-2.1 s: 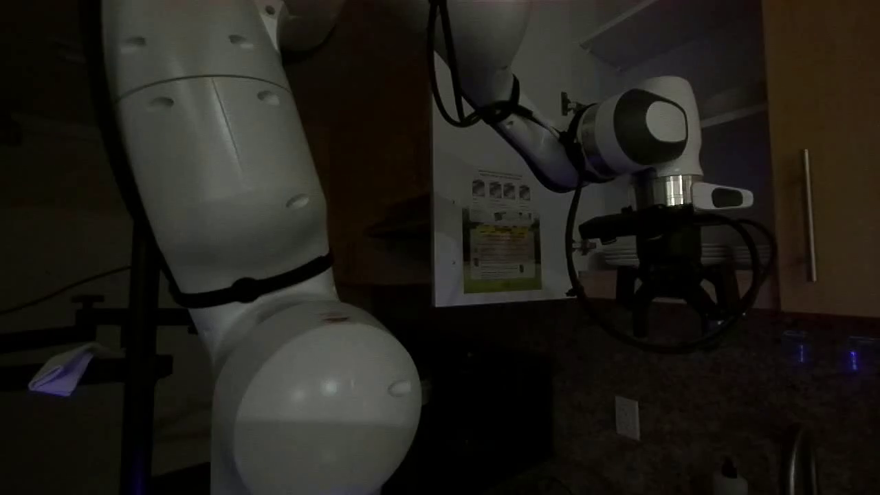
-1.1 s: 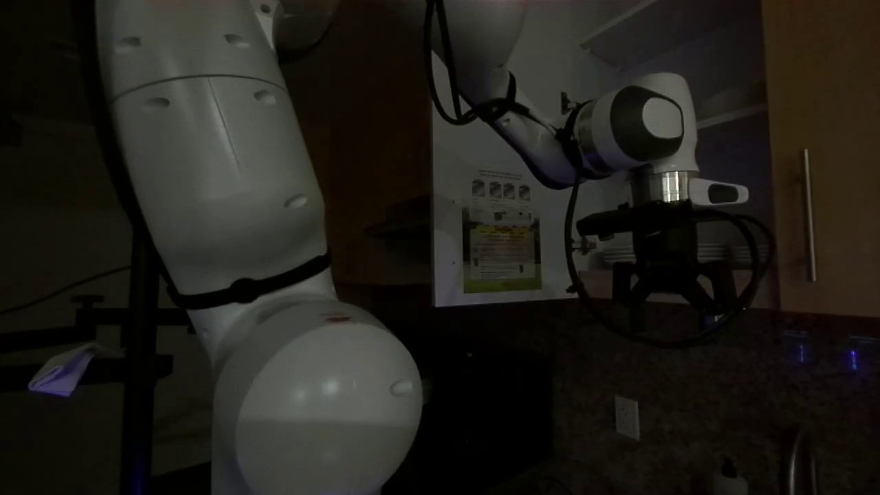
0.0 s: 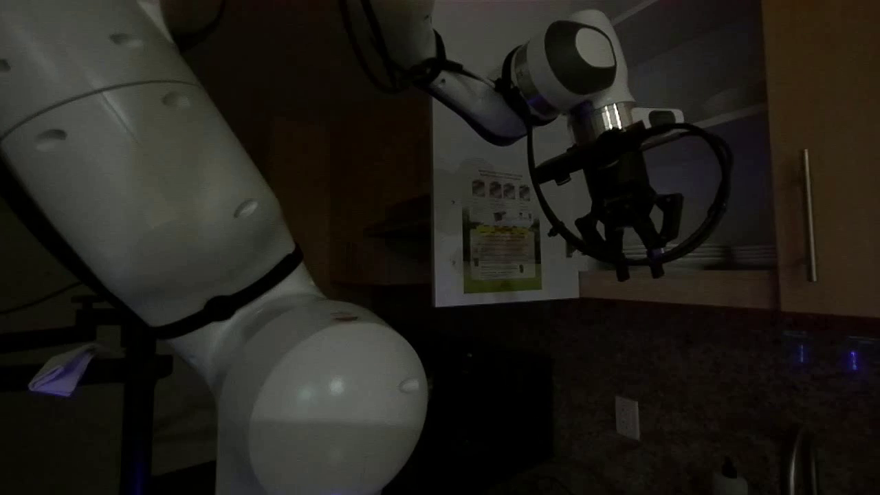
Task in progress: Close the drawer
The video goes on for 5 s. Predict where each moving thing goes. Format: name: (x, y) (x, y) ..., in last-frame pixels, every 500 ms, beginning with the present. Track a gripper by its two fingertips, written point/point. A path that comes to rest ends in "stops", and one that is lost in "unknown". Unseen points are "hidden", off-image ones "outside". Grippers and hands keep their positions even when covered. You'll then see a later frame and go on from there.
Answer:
gripper: (658, 277)/(626, 280) (617, 253)/(614, 254) (598, 207)/(593, 208) (563, 180)/(559, 182) (523, 190)/(520, 191) (501, 181)/(497, 183) (479, 178)/(476, 180) (455, 176)/(453, 178) (429, 169)/(426, 172) (413, 161)/(411, 164) (416, 164)/(414, 167)

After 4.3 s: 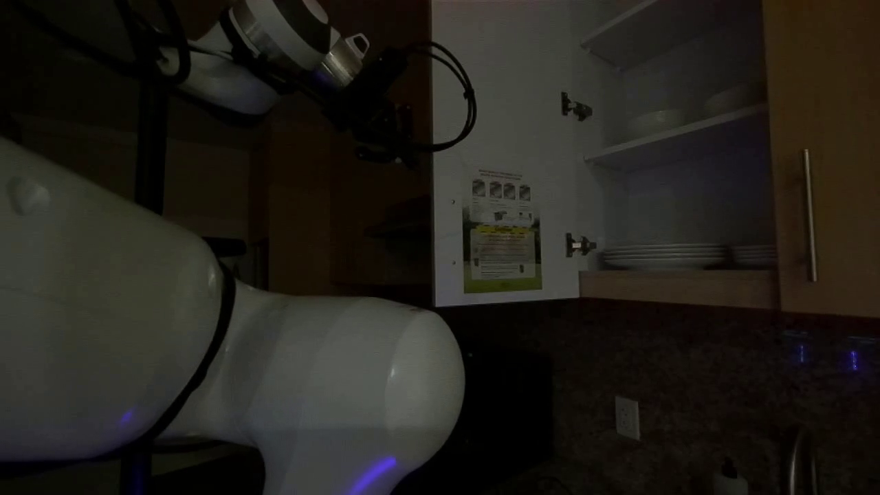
wooden cabinet door: (505, 151) (505, 151) (505, 151) (505, 151) (505, 151) (505, 151) (506, 151) (509, 151) (518, 152) (537, 153) (564, 153)
gripper: (415, 164)/(413, 166) (414, 161)/(412, 164) (416, 168)/(414, 170) (409, 167)/(407, 170) (408, 169)/(406, 171) (413, 173)/(411, 175) (435, 168)/(433, 170) (454, 158)/(453, 160) (479, 145)/(477, 148) (509, 125)/(507, 127) (551, 114)/(548, 117)

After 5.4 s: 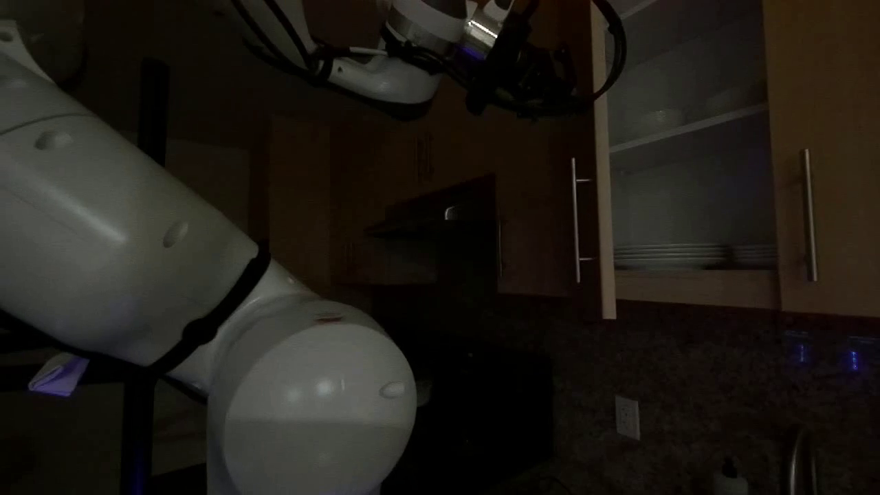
wooden cabinet door: (588, 154) (601, 155) (608, 155) (613, 155) (619, 155) (627, 155) (634, 155) (643, 155) (651, 155) (660, 154) (665, 153)
gripper: (585, 106)/(583, 109) (610, 92)/(607, 96) (622, 83)/(619, 87) (634, 67)/(632, 71) (654, 54)/(651, 58) (689, 49)/(686, 53) (713, 57)/(710, 61) (726, 63)/(722, 66) (747, 68)/(742, 71) (763, 75)/(759, 78) (748, 110)/(744, 113)

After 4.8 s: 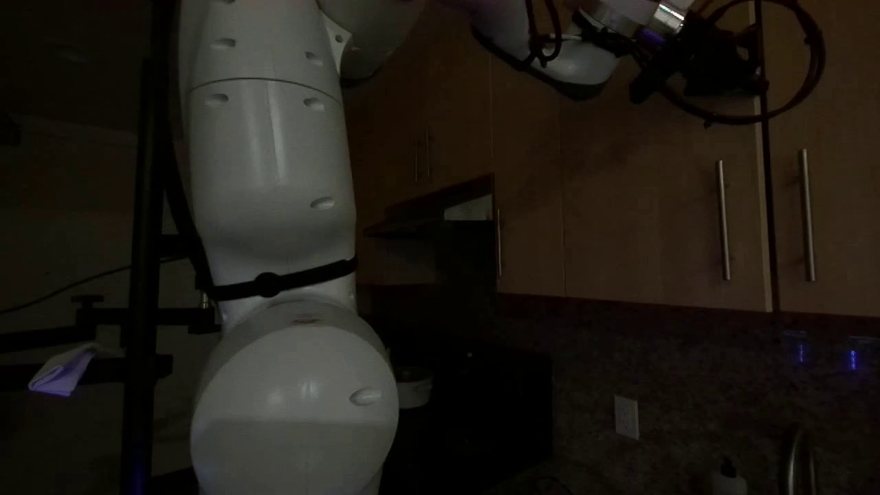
gripper: (766, 88)/(762, 91) (726, 121)/(723, 123) (709, 109)/(705, 111) (664, 154)/(660, 156) (672, 213)/(668, 214) (650, 273)/(646, 274) (642, 284)/(638, 285) (641, 269)/(636, 270) (644, 271)/(639, 272) (652, 271)/(631, 273) (660, 269)/(604, 275)

